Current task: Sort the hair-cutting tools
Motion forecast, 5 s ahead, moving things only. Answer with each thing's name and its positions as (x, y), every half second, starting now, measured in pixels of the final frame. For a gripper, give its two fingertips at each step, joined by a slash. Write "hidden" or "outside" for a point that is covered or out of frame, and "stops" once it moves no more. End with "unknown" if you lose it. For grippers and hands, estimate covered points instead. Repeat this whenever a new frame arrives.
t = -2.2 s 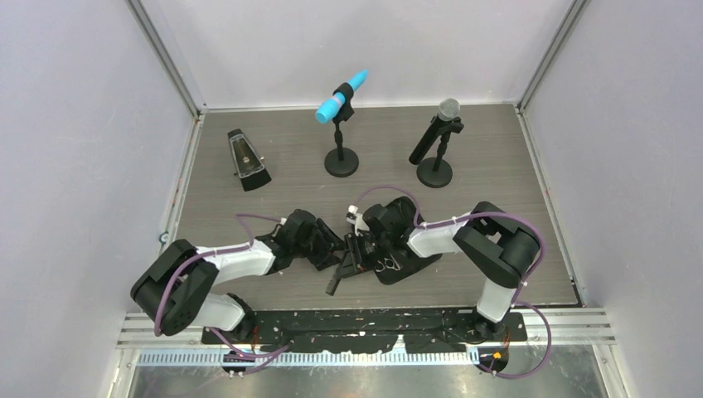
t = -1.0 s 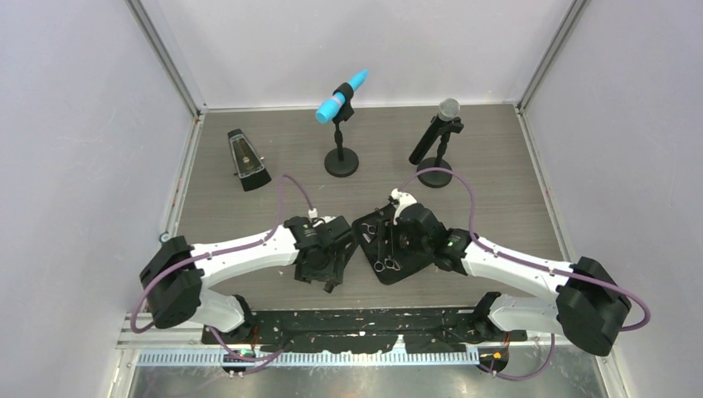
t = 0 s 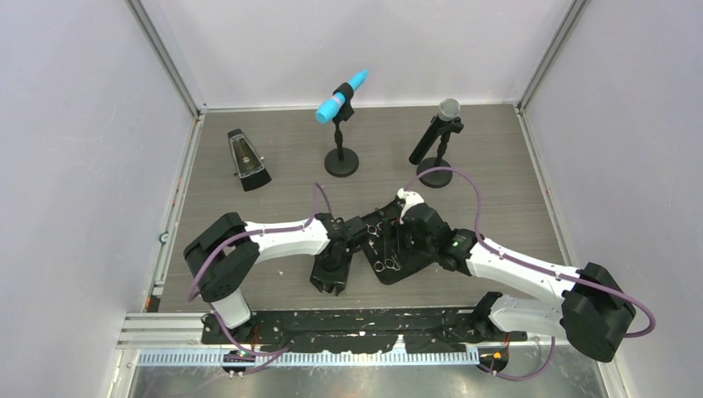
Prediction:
black comb: (342, 265) (342, 265) (342, 265) (342, 265) (342, 265) (343, 265) (340, 263) (336, 261) (336, 260) (337, 259) (345, 248)
robot's left gripper: (323, 290)/(337, 292) (322, 289)/(335, 291) (323, 289)/(330, 290) (317, 283)/(328, 284) (315, 280)/(332, 287) (319, 281)/(333, 289) (322, 284)/(329, 287) (322, 282)/(329, 284) (324, 283)/(330, 284) (325, 283)/(331, 284) (307, 274)/(332, 277)
robot's right gripper: (376, 249)/(394, 245) (376, 251)/(394, 247) (370, 254)/(386, 249) (358, 256)/(373, 253) (361, 260)/(376, 257) (363, 262)/(378, 258) (363, 262)/(378, 259) (346, 260)/(361, 258) (336, 258)/(350, 261) (328, 256)/(336, 260) (337, 252)/(338, 252)

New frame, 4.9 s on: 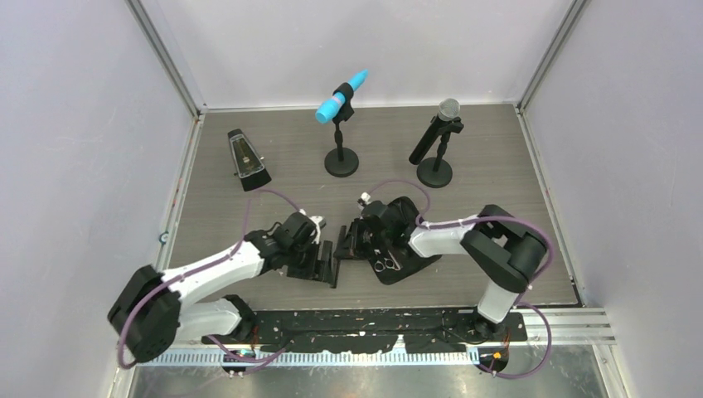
black comb: (338, 257) (375, 213) (399, 240) (398, 242) (398, 242) (398, 242) (398, 242) (393, 243) hidden hidden hidden
black zippered scissors case: (397, 241) (397, 241) (397, 241) (397, 241) (397, 241) (397, 241) (397, 241) (392, 242) (383, 250) (375, 251) (375, 251)
robot's left gripper: (312, 277)/(332, 280) (295, 256)/(325, 252) (288, 259)/(318, 253) (289, 261)/(319, 255) (293, 263)/(323, 256) (319, 256)/(344, 248) (348, 255)/(364, 248) (359, 257)/(370, 252) (365, 258)/(375, 252) (344, 256)/(355, 250) (343, 207)/(369, 205)
robot's right gripper: (336, 256)/(337, 256) (380, 222)/(381, 222) (400, 231)/(402, 230) (386, 236)/(388, 234) (379, 247)/(391, 238) (408, 218)/(430, 214) (407, 225)/(428, 225) (400, 228)/(414, 227) (378, 248)/(390, 246) (368, 254)/(376, 253) (367, 254)/(375, 253)

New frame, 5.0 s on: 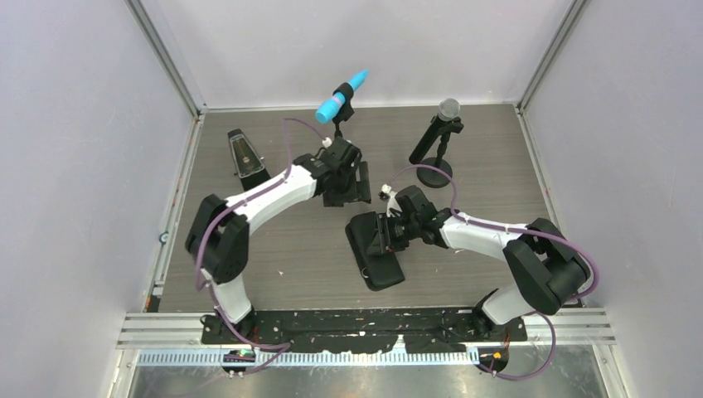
black zippered scissors case: (375, 251) (372, 251) (361, 256) (356, 257) (356, 257) (352, 254) (342, 246) stops
robot's left gripper: (344, 205)/(370, 201) (341, 229)/(357, 228) (318, 271)/(333, 266) (318, 223)/(344, 225) (326, 243)/(350, 248) (326, 256)/(349, 258) (325, 260)/(346, 260) (327, 260)/(350, 257) (312, 238)/(336, 231) (320, 243)/(343, 236) (325, 245)/(346, 238)
robot's right gripper: (368, 254)/(375, 253) (368, 254)/(378, 251) (368, 240)/(382, 235) (372, 237)/(388, 231) (385, 252)/(401, 252) (374, 250)/(384, 251) (352, 219)/(366, 218) (356, 230)/(371, 231) (360, 228)/(366, 228) (361, 229)/(365, 230) (357, 230)/(360, 230)

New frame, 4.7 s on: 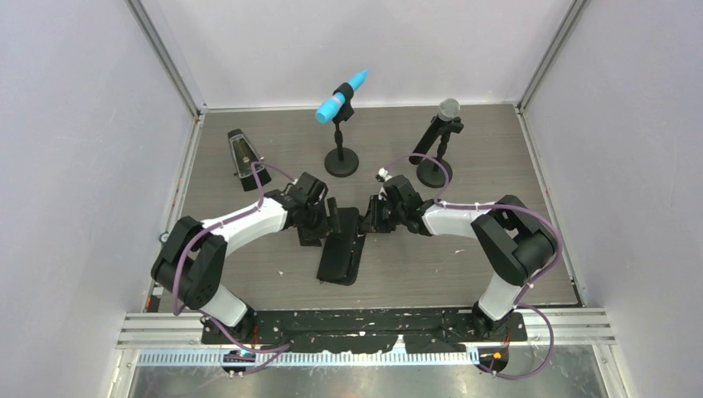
robot's left gripper: (322, 244)/(344, 237) (329, 247)/(348, 239) (327, 250)/(346, 242) (325, 251)/(344, 243) (325, 250)/(344, 242) (323, 249)/(343, 241) (320, 245)/(343, 234) (316, 264)/(337, 255) (333, 261)/(341, 256) (337, 259)/(345, 252) (338, 258)/(346, 252)
robot's right gripper: (359, 230)/(362, 230) (351, 229)/(353, 230) (344, 233)/(346, 233) (349, 230)/(356, 228) (357, 237)/(373, 234) (346, 246)/(360, 245) (353, 246)/(357, 246) (352, 246)/(355, 245) (354, 242)/(357, 242) (363, 265)/(374, 256) (365, 300)/(371, 285)

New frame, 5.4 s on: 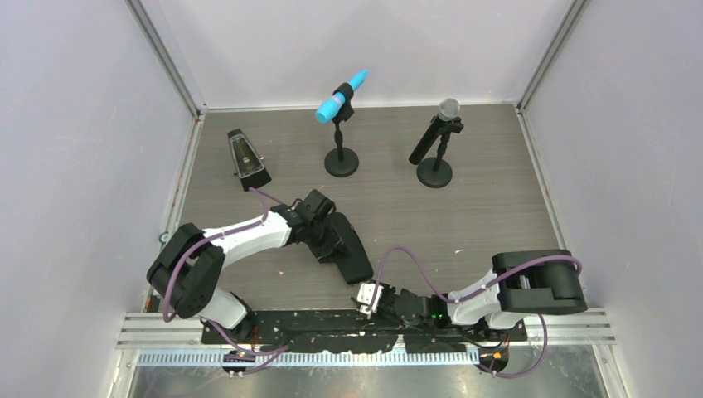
black zippered scissors case: (347, 248) (347, 248) (346, 247) (343, 245) (340, 241) (340, 241) (341, 242) (342, 242) (340, 239) (339, 237) (331, 239)
robot's left gripper: (338, 259)/(347, 252) (339, 259)/(347, 252) (339, 259)/(347, 252) (335, 255)/(343, 249) (328, 251)/(336, 245) (328, 251)/(336, 245) (330, 253)/(338, 247) (331, 254)/(339, 247) (328, 251)/(337, 245) (328, 245)/(337, 241) (298, 242)/(326, 232)
robot's right gripper: (353, 298)/(358, 284) (348, 291)/(352, 280) (348, 284)/(349, 280) (353, 284)/(353, 283) (362, 285)/(363, 283) (349, 293)/(356, 280) (339, 286)/(348, 271) (341, 278)/(346, 271) (353, 274)/(354, 273) (364, 267)/(365, 266) (338, 276)/(338, 275)

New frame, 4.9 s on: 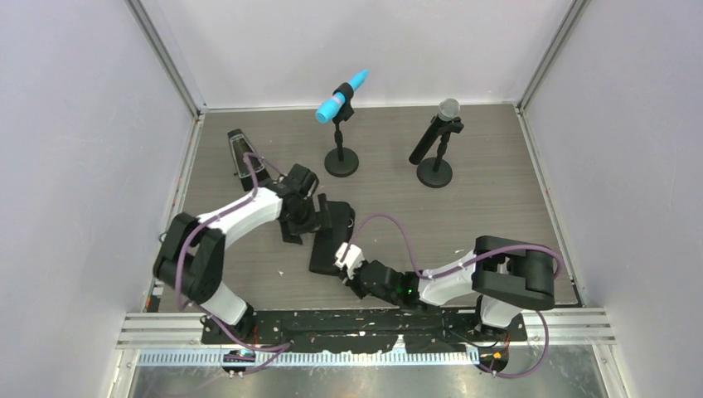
robot's left gripper: (302, 242)/(330, 233) (296, 273)/(313, 257) (311, 262)/(311, 261) (311, 258)/(312, 257) (303, 243)/(304, 243) (284, 228)/(305, 215) (297, 265)/(315, 251) (318, 263)/(325, 258) (320, 260)/(321, 260) (313, 262)/(319, 259) (249, 225)/(283, 218)
robot's right gripper: (341, 276)/(342, 275) (319, 279)/(319, 278) (326, 276)/(326, 275) (372, 247)/(373, 246) (382, 244)/(383, 243) (353, 265)/(354, 264) (326, 270)/(327, 269) (326, 270)/(326, 269) (351, 265)/(352, 264) (372, 247)/(382, 241) (432, 204)/(467, 202)

